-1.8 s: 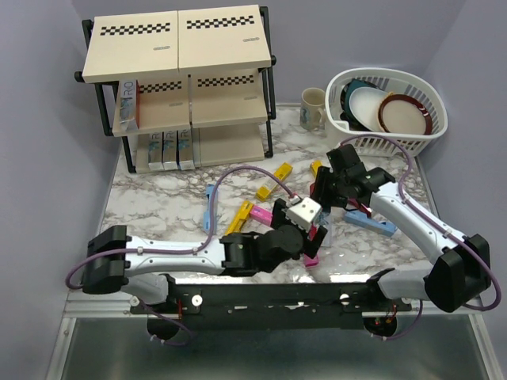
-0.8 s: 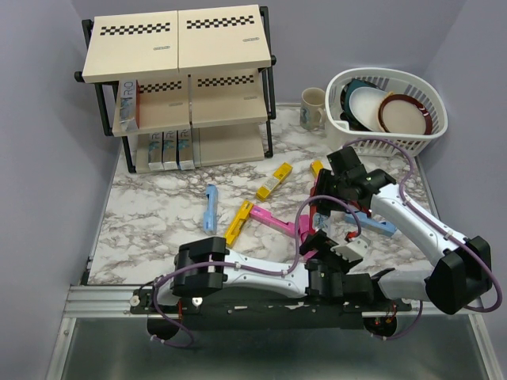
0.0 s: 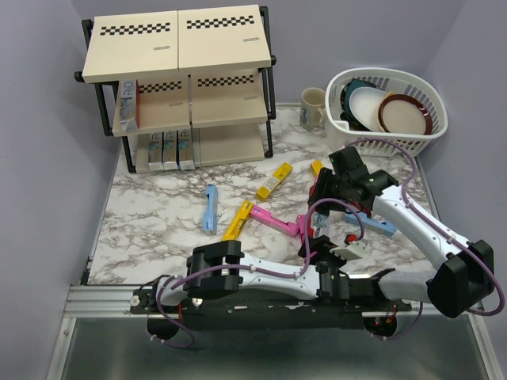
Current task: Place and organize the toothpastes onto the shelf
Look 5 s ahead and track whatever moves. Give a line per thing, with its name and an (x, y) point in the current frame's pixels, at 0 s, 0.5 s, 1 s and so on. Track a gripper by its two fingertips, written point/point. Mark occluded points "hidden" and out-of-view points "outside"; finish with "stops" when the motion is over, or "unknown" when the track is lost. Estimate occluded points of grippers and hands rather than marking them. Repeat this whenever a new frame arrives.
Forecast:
silver and red toothpaste box: (318, 218) (317, 216) (299, 218) (277, 202) (242, 164) (194, 128) (165, 116) (153, 109) (149, 106) (145, 104) (145, 104)
robot's left gripper: (307, 237)/(321, 246) (303, 236)/(316, 243) (293, 233)/(304, 239) (275, 216)/(289, 221) (230, 174)/(247, 176) (185, 147)/(202, 145) (158, 133)/(174, 129) (149, 126)/(163, 122) (144, 115)/(159, 113) (139, 112)/(154, 109) (137, 114)/(159, 111)
robot's right gripper: (310, 202)/(324, 207) (310, 200)/(324, 205) (305, 190)/(328, 200) (314, 188)/(337, 195) (329, 191)/(354, 197) (331, 197)/(356, 199) (328, 196)/(352, 195) (326, 199)/(349, 197) (324, 201)/(347, 198) stops

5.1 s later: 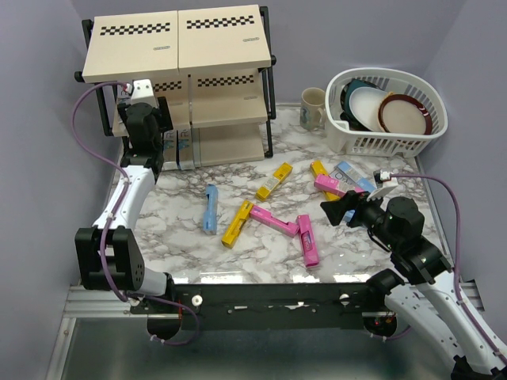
robot's left gripper: (135, 115)/(159, 111) (136, 123)/(160, 115) (171, 112)/(198, 109) (165, 114)/(190, 112) (159, 116)/(184, 113) (153, 118)/(178, 115) (152, 118)/(179, 115) (141, 127)/(174, 122) (143, 180)/(173, 176) (153, 186)/(182, 186) (154, 186)/(184, 187)
robot's right gripper: (322, 203)/(345, 199) (322, 203)/(345, 199) (322, 202)/(345, 198) (322, 203)/(345, 198) (322, 203)/(344, 199) (322, 203)/(344, 199) (321, 204)/(344, 199) (323, 203)/(346, 197) (317, 181)/(343, 176) (341, 157)/(368, 159) (343, 182)/(369, 183)

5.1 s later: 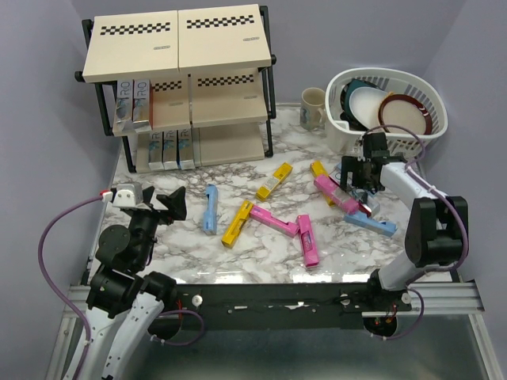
pink toothpaste box: (336, 194) (308, 207) stops
blue toothpaste box: (370, 222) (358, 238) stops
robot's left gripper: (154, 186)/(184, 187) (155, 186)/(184, 187) (155, 186)/(184, 186) (156, 186)/(185, 186) (156, 186)/(186, 186) (157, 186)/(186, 186) (157, 185)/(186, 186) (158, 185)/(187, 186) (160, 185)/(189, 186) (176, 185)/(203, 188) (233, 188)/(257, 197)
robot's right gripper: (341, 187)/(367, 189) (330, 194)/(355, 193) (333, 180)/(350, 179) (333, 181)/(347, 179) (344, 178)/(358, 180) (339, 173)/(357, 175) (336, 185)/(353, 186) (333, 186)/(349, 187) (334, 191)/(349, 192) (337, 191)/(350, 193) (342, 180)/(355, 183)

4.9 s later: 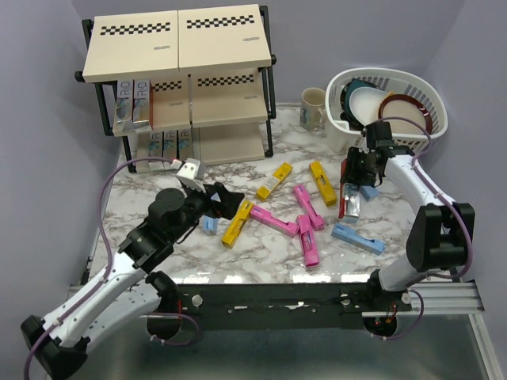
silver and red toothpaste box: (350, 192) (350, 194) (346, 197) (344, 199) (342, 199) (339, 198) (327, 201) (315, 196) (278, 174) (215, 143) (177, 120)
robot's left gripper: (219, 186)/(243, 192) (291, 201)/(317, 217) (334, 214)/(360, 231) (334, 218)/(357, 232) (326, 213)/(346, 224) (328, 216)/(340, 222) (318, 219)/(330, 226) (308, 216)/(321, 223) (273, 206)/(288, 211) (209, 168)/(226, 168) (172, 143)/(188, 143)
robot's right gripper: (341, 181)/(355, 184) (341, 184)/(354, 188) (338, 189)/(351, 194) (336, 190)/(349, 195) (334, 190)/(346, 194) (330, 189)/(343, 194) (327, 188)/(343, 195) (332, 177)/(353, 183) (345, 179)/(368, 180) (344, 189)/(368, 189) (345, 191)/(370, 190)

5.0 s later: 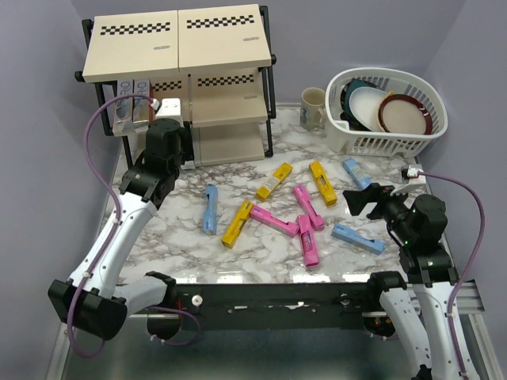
silver and red toothpaste box: (174, 119) (166, 108) (164, 106) (163, 105) (163, 105) (162, 105) (160, 105) stops
robot's left gripper: (170, 142)/(186, 141) (164, 123)/(179, 122) (158, 117)/(179, 116) (153, 117)/(177, 115) (158, 123)/(182, 120) (155, 122)/(171, 120) (151, 120)/(170, 118) (145, 121)/(166, 118) (137, 120)/(166, 113) (145, 170)/(175, 165) (169, 198)/(195, 197)
robot's right gripper: (345, 191)/(370, 190) (344, 192)/(368, 190) (342, 193)/(366, 191) (340, 194)/(364, 192) (340, 195)/(363, 192) (340, 195)/(363, 192) (338, 196)/(361, 192) (338, 196)/(360, 193) (337, 197)/(359, 193) (331, 202)/(351, 199) (323, 213)/(342, 213)

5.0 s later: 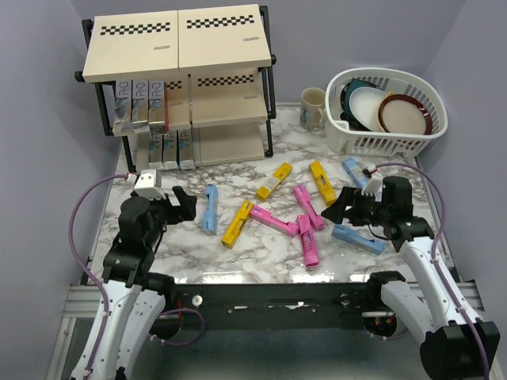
robot's left gripper: (169, 198)/(195, 196) (171, 197)/(197, 197) (172, 198)/(197, 198) (173, 198)/(199, 198) (177, 198)/(202, 198) (222, 212)/(246, 219) (257, 226)/(281, 238) (257, 220)/(274, 244) (270, 225)/(278, 256) (280, 220)/(284, 252) (290, 226)/(291, 257)
robot's right gripper: (322, 213)/(341, 214) (308, 227)/(329, 228) (302, 233)/(318, 233) (298, 237)/(313, 235) (297, 235)/(311, 233) (305, 236)/(315, 235) (308, 228)/(318, 226) (299, 232)/(305, 224) (296, 243)/(297, 231) (294, 250)/(294, 238) (295, 252)/(295, 240)

